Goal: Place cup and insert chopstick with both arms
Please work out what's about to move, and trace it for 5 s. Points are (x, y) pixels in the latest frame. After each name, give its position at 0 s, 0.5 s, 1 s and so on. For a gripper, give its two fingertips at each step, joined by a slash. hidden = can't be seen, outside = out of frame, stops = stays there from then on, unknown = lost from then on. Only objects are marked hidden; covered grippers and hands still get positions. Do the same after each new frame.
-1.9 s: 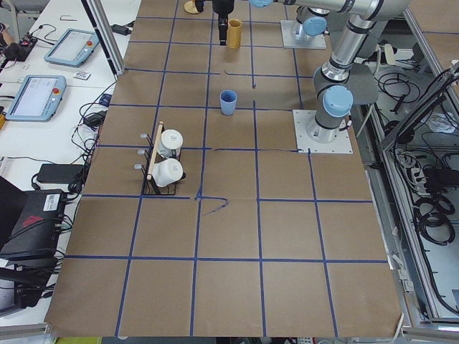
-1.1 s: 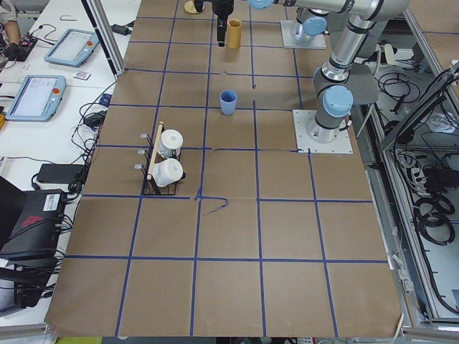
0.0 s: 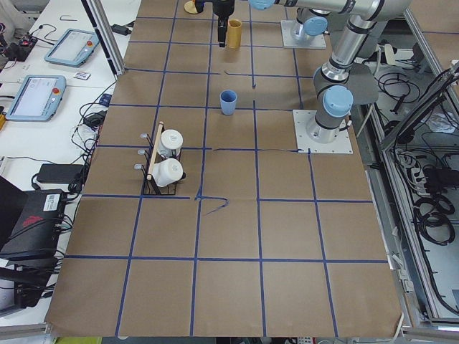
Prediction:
right gripper: (222, 47)/(222, 44) (223, 55)/(223, 52) (225, 67)/(225, 63) (227, 78)/(227, 75) (227, 87)/(226, 83) (228, 92)/(227, 88) (229, 96)/(229, 91) (231, 101)/(231, 95) stops

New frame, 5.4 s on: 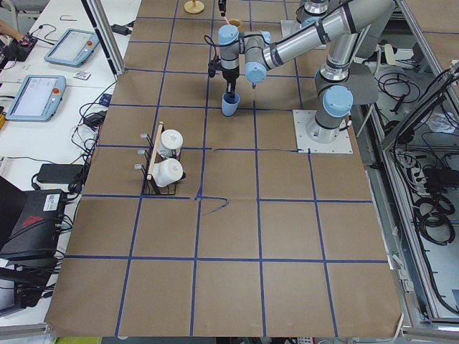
blue plastic cup: (230, 104) (225, 98) (219, 91) (218, 84) (220, 75) (223, 68) (223, 67) stops
right gripper: (231, 100)/(231, 97) (225, 93)/(225, 91) (220, 86)/(220, 84) (218, 79)/(218, 77) (221, 70)/(221, 68) (223, 63)/(223, 61) (223, 62)/(223, 59) (223, 61)/(223, 58) (216, 61)/(216, 57) (213, 59)/(213, 55) (215, 55)/(215, 50)
left gripper: (223, 16)/(223, 14) (222, 12)/(222, 10) (222, 8)/(222, 6) (222, 6)/(222, 4) outside outside outside outside outside outside outside

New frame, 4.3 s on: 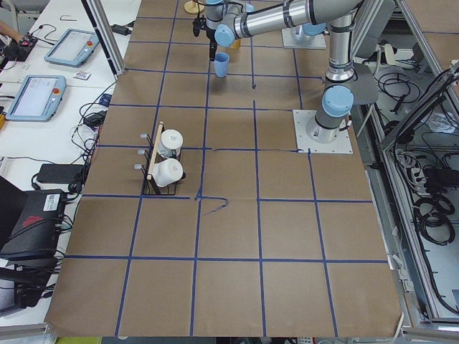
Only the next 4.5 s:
pink chopstick: hidden hidden hidden (216, 39) (215, 45) (215, 51) (215, 53) stops
right gripper: (212, 61)/(212, 57) (214, 56)/(214, 52) (216, 52)/(216, 48) (218, 48)/(218, 43) (218, 49)/(218, 44) (219, 50)/(219, 45) stops

